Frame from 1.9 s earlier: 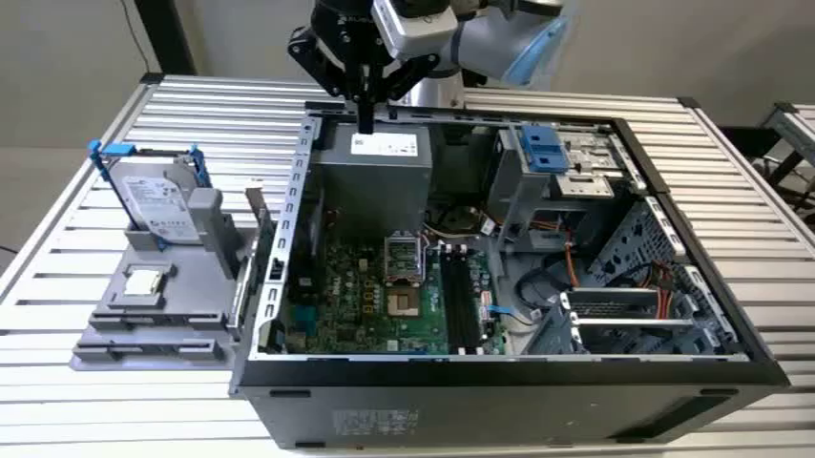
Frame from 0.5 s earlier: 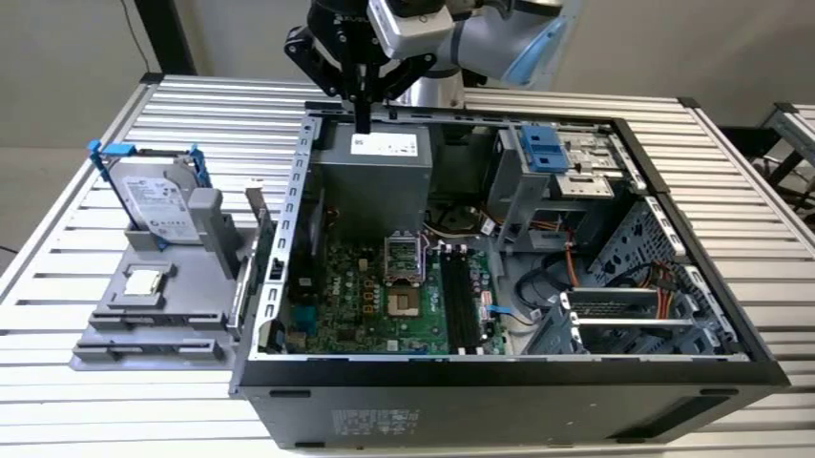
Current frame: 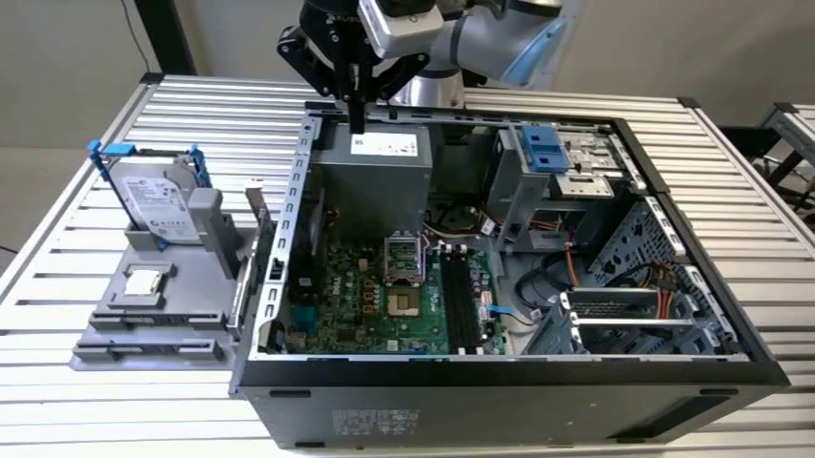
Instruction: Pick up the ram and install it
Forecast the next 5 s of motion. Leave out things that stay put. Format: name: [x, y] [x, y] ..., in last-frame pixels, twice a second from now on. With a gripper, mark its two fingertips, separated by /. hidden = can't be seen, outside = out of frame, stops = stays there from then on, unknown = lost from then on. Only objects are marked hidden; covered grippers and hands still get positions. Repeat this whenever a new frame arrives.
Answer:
gripper: [358, 129]/[358, 129] [350, 129]/[350, 129] [342, 129]/[342, 129] [333, 128]/[333, 128] [321, 128]/[321, 128] [311, 128]/[311, 128] [300, 127]/[300, 127] [289, 127]/[289, 127] [276, 126]/[276, 126] [264, 126]/[264, 126] [255, 126]/[255, 126]

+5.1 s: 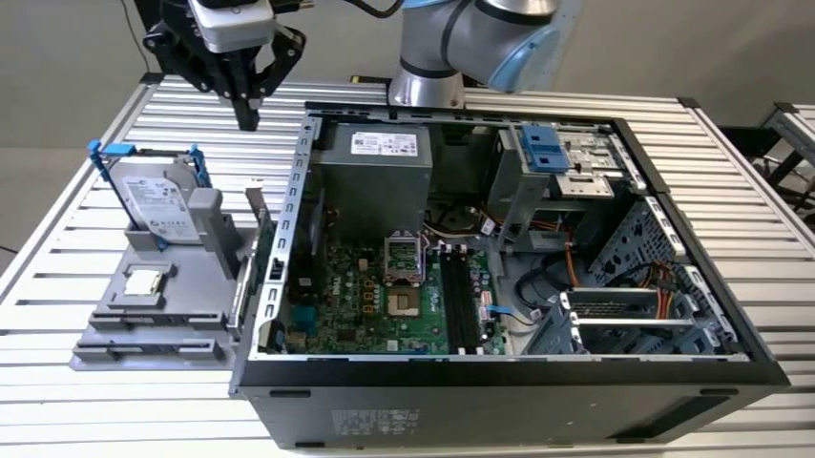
gripper: [253, 126]/[253, 126] [241, 125]/[241, 125] [232, 125]/[232, 125] [221, 125]/[221, 125] [209, 124]/[209, 124] [198, 124]/[198, 124] [188, 124]/[188, 124] [178, 123]/[178, 123] [168, 123]/[168, 123] [157, 123]/[157, 123] [145, 122]/[145, 122]

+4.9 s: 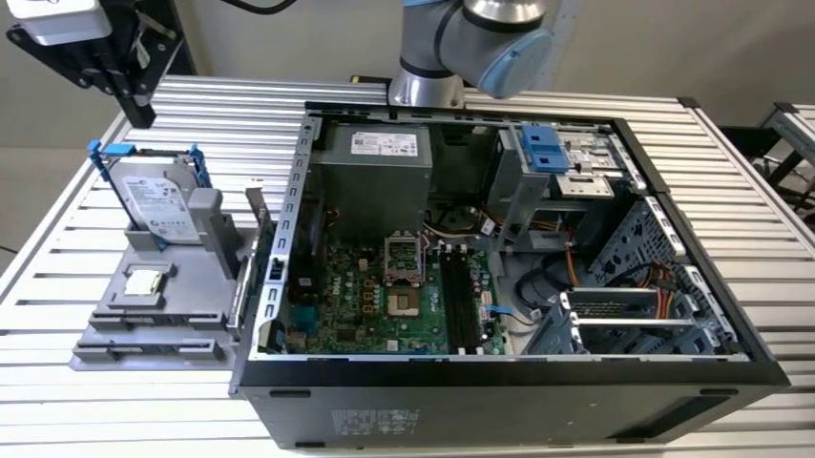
gripper: [147, 122]/[147, 122] [135, 122]/[135, 122] [123, 121]/[123, 121] [114, 121]/[114, 121] [112, 121]/[112, 121] [111, 122]/[111, 122] [108, 128]/[108, 128] [104, 134]/[104, 134] [100, 140]/[100, 140] [96, 145]/[96, 145] [94, 148]/[94, 148]

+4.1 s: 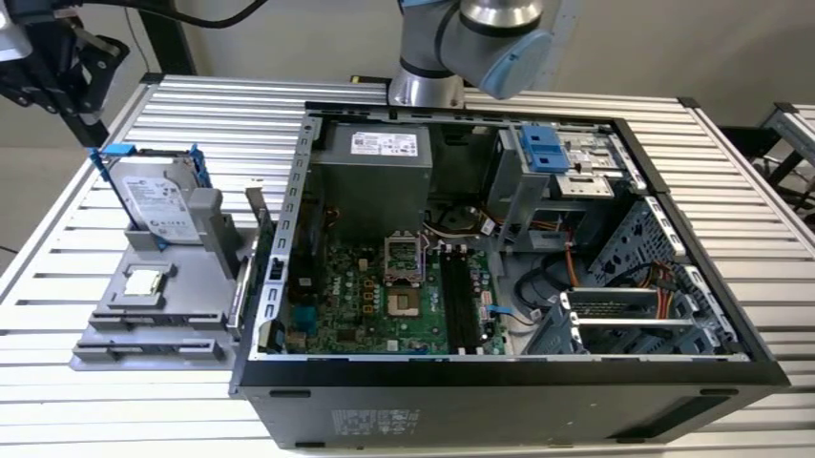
gripper: [99, 141]/[99, 141] [96, 146]/[96, 146] [93, 149]/[93, 149] [90, 154]/[90, 154] [86, 160]/[86, 160] [82, 167]/[82, 167] [77, 174]/[77, 174] [71, 181]/[71, 181] [64, 189]/[64, 189] [58, 197]/[58, 197] [51, 208]/[51, 208]

